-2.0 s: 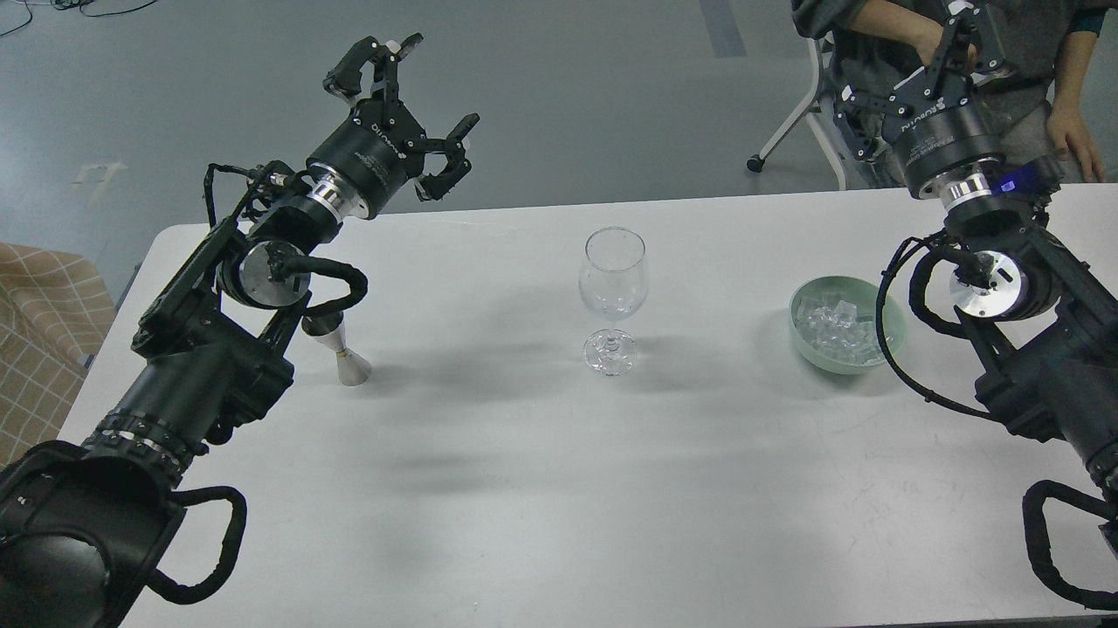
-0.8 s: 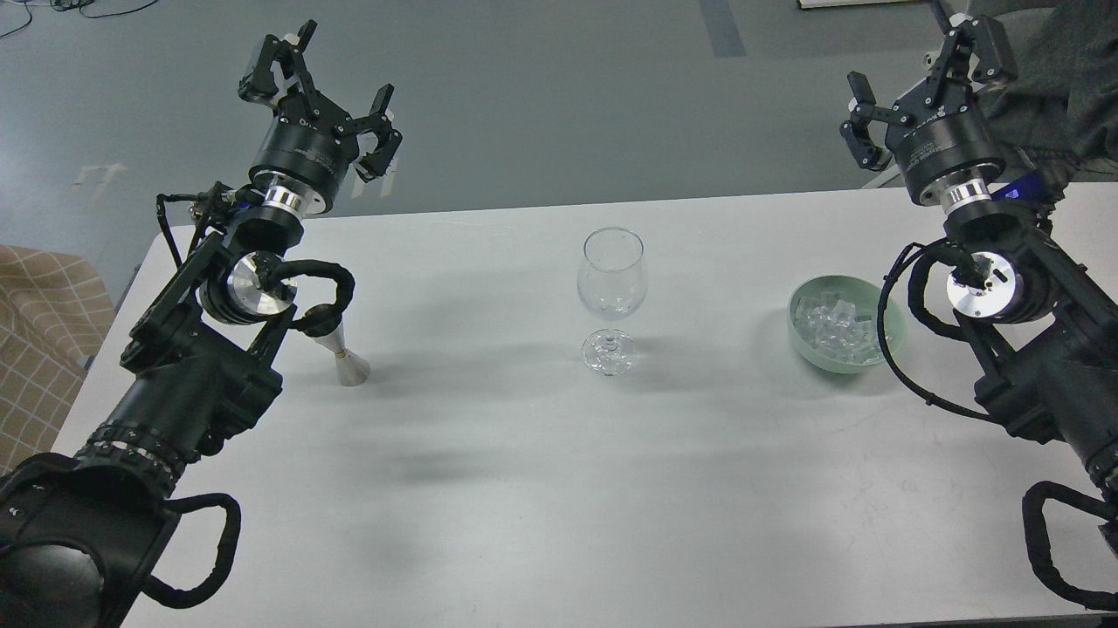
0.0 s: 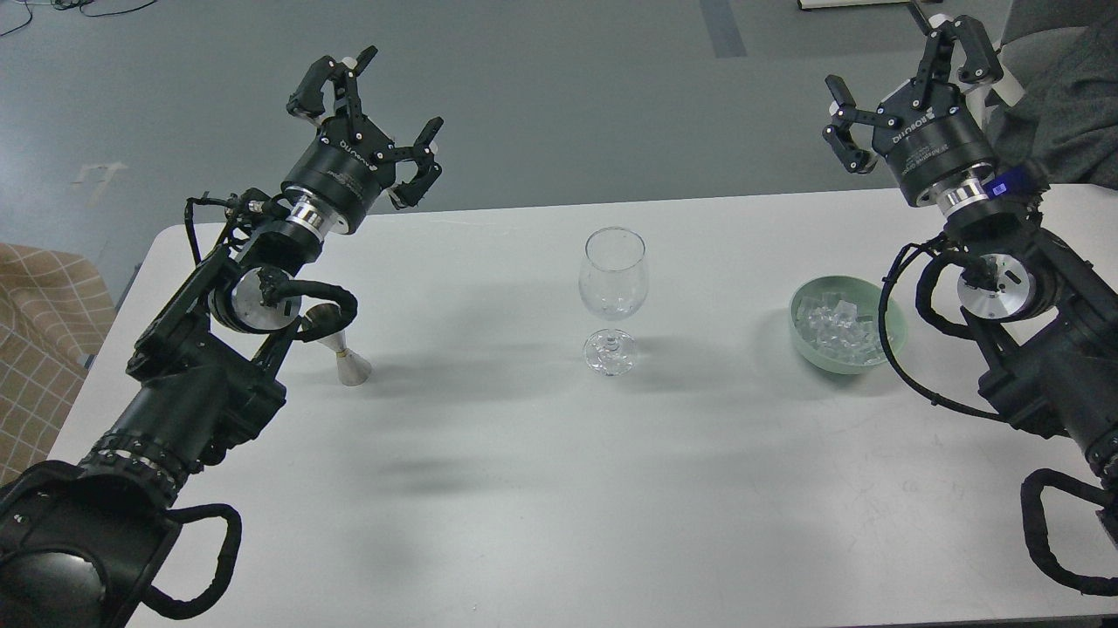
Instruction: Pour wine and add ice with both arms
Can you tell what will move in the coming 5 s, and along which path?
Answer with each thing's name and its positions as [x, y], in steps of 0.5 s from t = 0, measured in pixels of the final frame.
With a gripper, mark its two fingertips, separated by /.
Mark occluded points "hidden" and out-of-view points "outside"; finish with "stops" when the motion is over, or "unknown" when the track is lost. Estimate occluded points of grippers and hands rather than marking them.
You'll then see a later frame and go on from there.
robot's left gripper: [374, 53]/[435, 116] [382, 56]/[440, 122] [354, 28]/[416, 98] [235, 131]/[315, 198] [220, 309]/[302, 353] [273, 367]/[347, 393] [272, 366]/[344, 388] [282, 347]/[352, 371] [284, 346]/[354, 371] [296, 339]/[363, 365] [304, 325]/[369, 351]
robot's right gripper: [909, 10]/[833, 78] [903, 16]/[827, 82] [903, 11]/[826, 78] [897, 15]/[820, 81] [893, 17]/[818, 83] [888, 18]/[813, 84] [886, 19]/[811, 85] [883, 21]/[809, 87] [884, 24]/[810, 89] [882, 31]/[809, 96] [881, 35]/[809, 100]

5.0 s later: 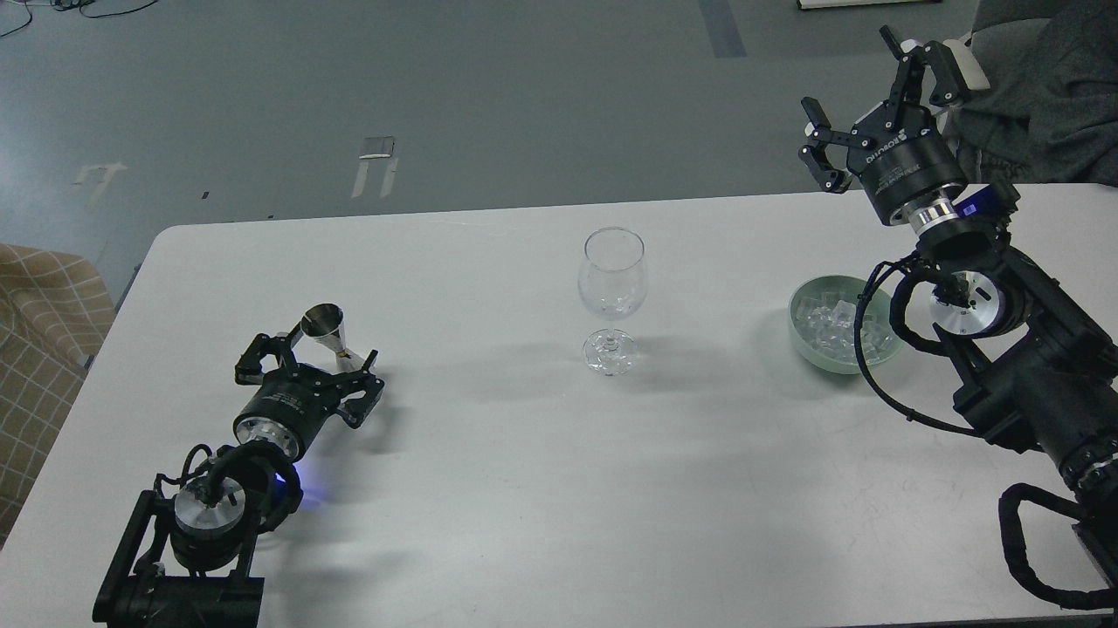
steel jigger: [337, 345] [335, 342] [332, 338] [321, 318] [337, 274] [378, 234] [429, 218] [483, 210] [522, 190] [542, 190] [560, 206]
robot's left gripper: [304, 325]/[369, 351] [325, 321]/[354, 332] [337, 317]/[337, 317] [327, 302]/[327, 302] [345, 259]/[345, 259] [393, 223]/[393, 223] [446, 208]/[446, 208] [500, 200]/[500, 200] [539, 183]/[539, 183] [554, 182]/[554, 182] [571, 196]/[571, 196]
robot's right gripper: [881, 35]/[809, 100] [881, 38]/[809, 102] [880, 40]/[808, 104] [878, 42]/[806, 105] [874, 47]/[802, 110] [872, 48]/[801, 111] [870, 51]/[800, 114] [870, 52]/[800, 115] [871, 51]/[800, 114] [865, 53]/[795, 116] [862, 56]/[793, 118]

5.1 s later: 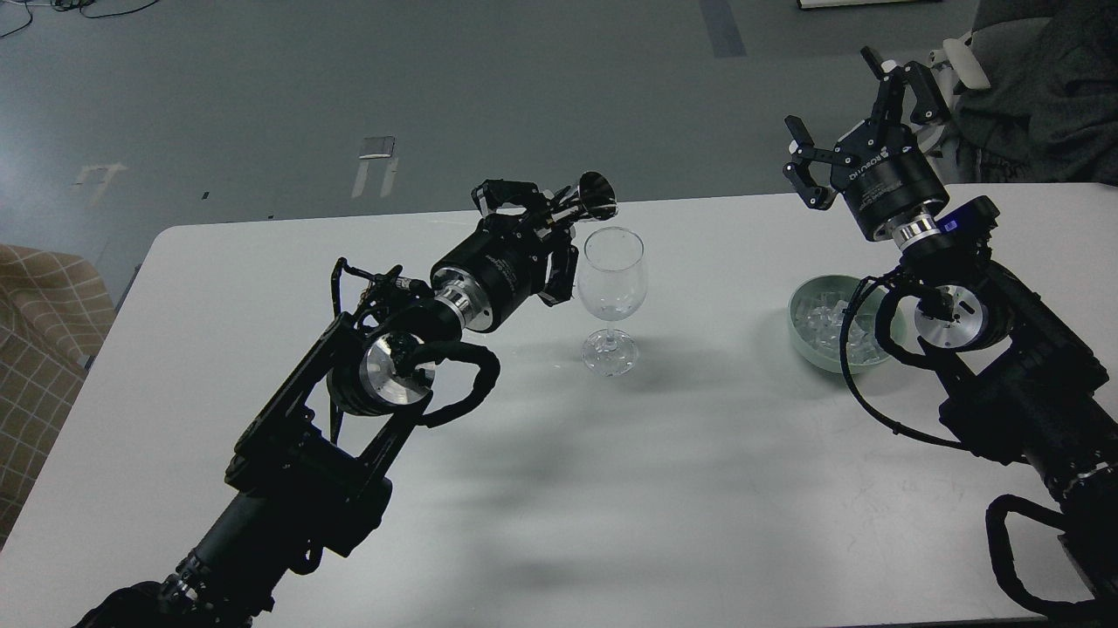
steel jigger: [562, 209] [559, 209] [566, 215] [569, 207] [575, 203] [574, 198] [562, 197] [549, 183] [573, 180] [553, 163] [432, 106]
robot's left gripper: [571, 199]/[571, 199] [565, 196]/[565, 196] [569, 200]/[569, 200] [573, 194]/[573, 194] [579, 188]/[579, 188] [580, 180]/[580, 180] [575, 177]/[575, 177] [559, 168]/[559, 168] [584, 151]/[584, 151] [575, 140]/[575, 140] [421, 116]/[421, 116]

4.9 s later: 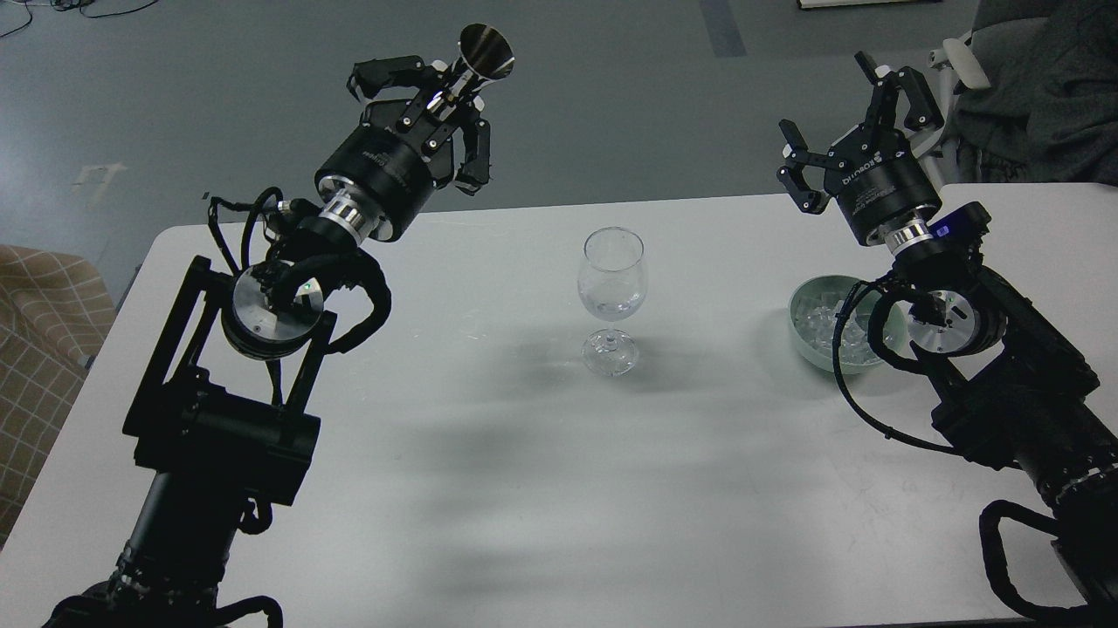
steel jigger: [458, 80] [317, 221] [294, 302] [309, 339] [316, 352] [321, 360] [315, 361] [316, 363] stops
robot's left gripper: [454, 82]/[454, 82] [309, 221]/[309, 221] [294, 299]/[303, 301] [300, 323]/[329, 333] [301, 326]/[338, 338] [297, 327]/[342, 342] [283, 327]/[353, 350] [283, 333]/[355, 358] [284, 371]/[355, 398] [157, 330]/[240, 364] outside/[86, 159]
robot's right gripper: [856, 61]/[786, 122] [855, 61]/[785, 122] [853, 64]/[784, 125] [853, 68]/[785, 129] [853, 68]/[785, 129] [852, 68]/[784, 128] [852, 68]/[784, 129] [853, 68]/[784, 129] [851, 70]/[783, 130] [860, 60]/[790, 123] [914, 8]/[854, 86]

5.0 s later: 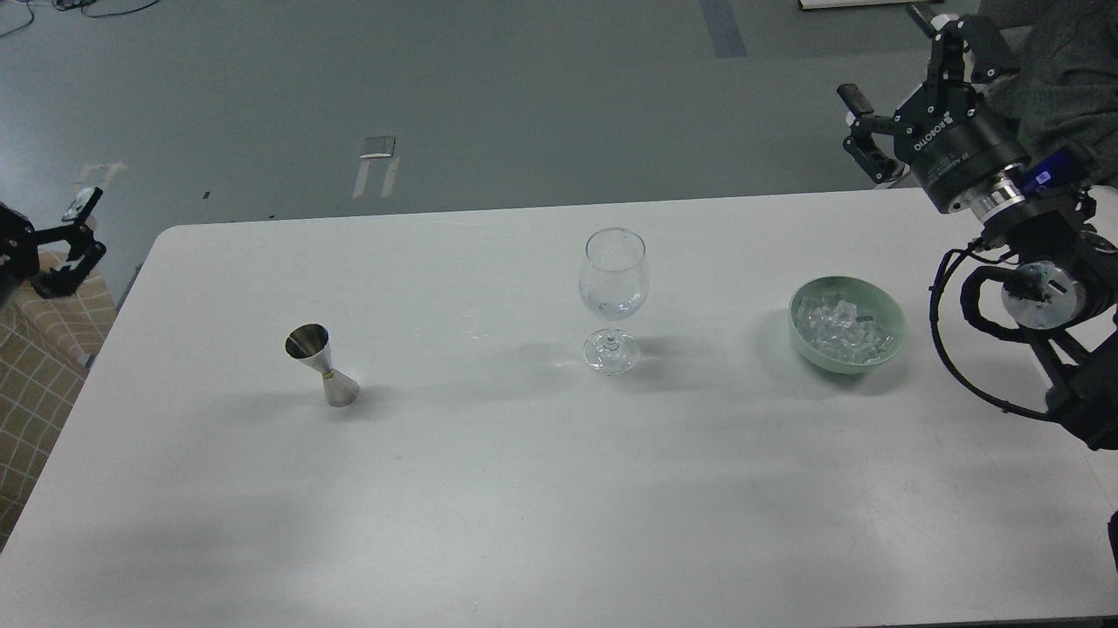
clear ice cube: [840, 316] [840, 316] [839, 316] [832, 321] [832, 321] [833, 316] [836, 252] [838, 184] [809, 115] [670, 172] [644, 200]
robot's left gripper: outside/[86, 152] outside/[223, 82] [162, 4]/[240, 88] [172, 10]/[250, 93] [172, 10]/[250, 92] [171, 10]/[249, 92] [171, 10]/[249, 92] [171, 8]/[250, 91] [171, 3]/[249, 86] [206, 21]/[275, 103] [218, 26]/[286, 107]
robot's right gripper: [915, 7]/[856, 85] [898, 165]/[940, 185] [844, 290]/[884, 290] [822, 313]/[854, 311] [823, 313]/[846, 312] [829, 304]/[839, 304] [827, 310]/[828, 310] [871, 235]/[871, 235] [794, 90]/[794, 90] [651, 160]/[651, 160] [638, 192]/[638, 192]

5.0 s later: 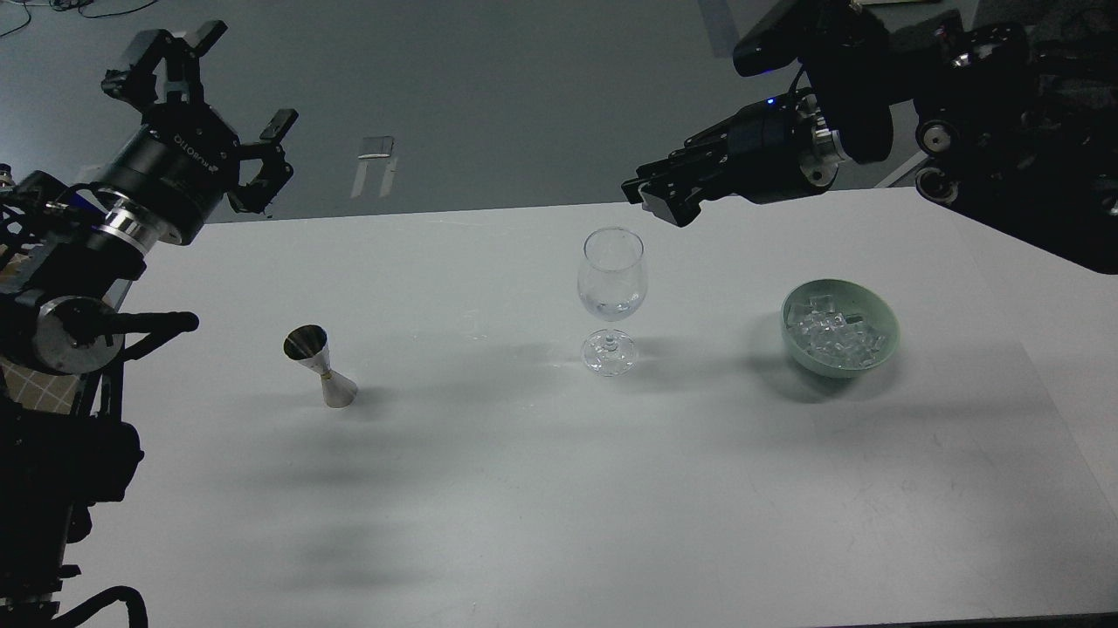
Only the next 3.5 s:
clear ice cube: [643, 202] [610, 244] [596, 244] [601, 235] [606, 240] [611, 246] [613, 258] [612, 296]
robot's right gripper: [635, 195]/[635, 195] [608, 230]/[609, 230] [582, 238]/[599, 221] [586, 234]/[610, 210] [585, 237]/[613, 210] [610, 232]/[610, 232] [602, 245]/[622, 224] [578, 196]/[628, 153]

